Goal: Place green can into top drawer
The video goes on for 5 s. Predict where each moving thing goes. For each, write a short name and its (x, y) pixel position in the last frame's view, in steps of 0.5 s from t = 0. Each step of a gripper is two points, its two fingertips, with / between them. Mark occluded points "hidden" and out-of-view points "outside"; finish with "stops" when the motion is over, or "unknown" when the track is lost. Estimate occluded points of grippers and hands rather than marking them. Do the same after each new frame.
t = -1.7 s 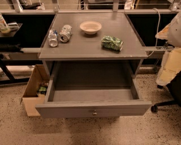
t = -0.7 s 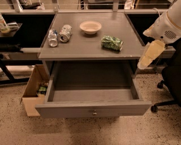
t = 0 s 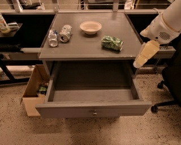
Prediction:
green can: (112, 43) (112, 43) (112, 43) (111, 43) (107, 43) (105, 39) (102, 35) (101, 41) (101, 54) (101, 67) (100, 74)
white gripper with yellow fingers: (136, 66)/(141, 34) (125, 58)/(132, 31) (116, 54)/(124, 32) (111, 54)/(118, 35) (109, 53)/(113, 41) (107, 50)/(112, 36) (106, 47)/(110, 32) (105, 53)/(109, 37) (106, 65)/(108, 49) (107, 78)/(107, 61) (106, 84)/(106, 68)

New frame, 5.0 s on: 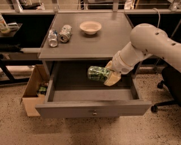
green can: (100, 74) (101, 80) (103, 83) (105, 86) (107, 89) (107, 89) (108, 86) (108, 81) (108, 76) (107, 79) (106, 83)
white gripper with yellow fingers: (106, 84)/(106, 68) (107, 89)/(108, 74) (109, 93)/(110, 78) (110, 96)/(112, 82) (111, 99)/(113, 85) (111, 99)/(113, 85) (112, 95)/(114, 82) (112, 90)/(114, 77) (111, 85)/(113, 73) (110, 88)/(113, 76) (109, 91)/(112, 80)

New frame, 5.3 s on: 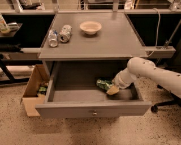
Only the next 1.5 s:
white gripper with yellow fingers: (108, 93)/(111, 82) (108, 93)/(111, 82) (108, 95)/(112, 78) (109, 97)/(113, 74)

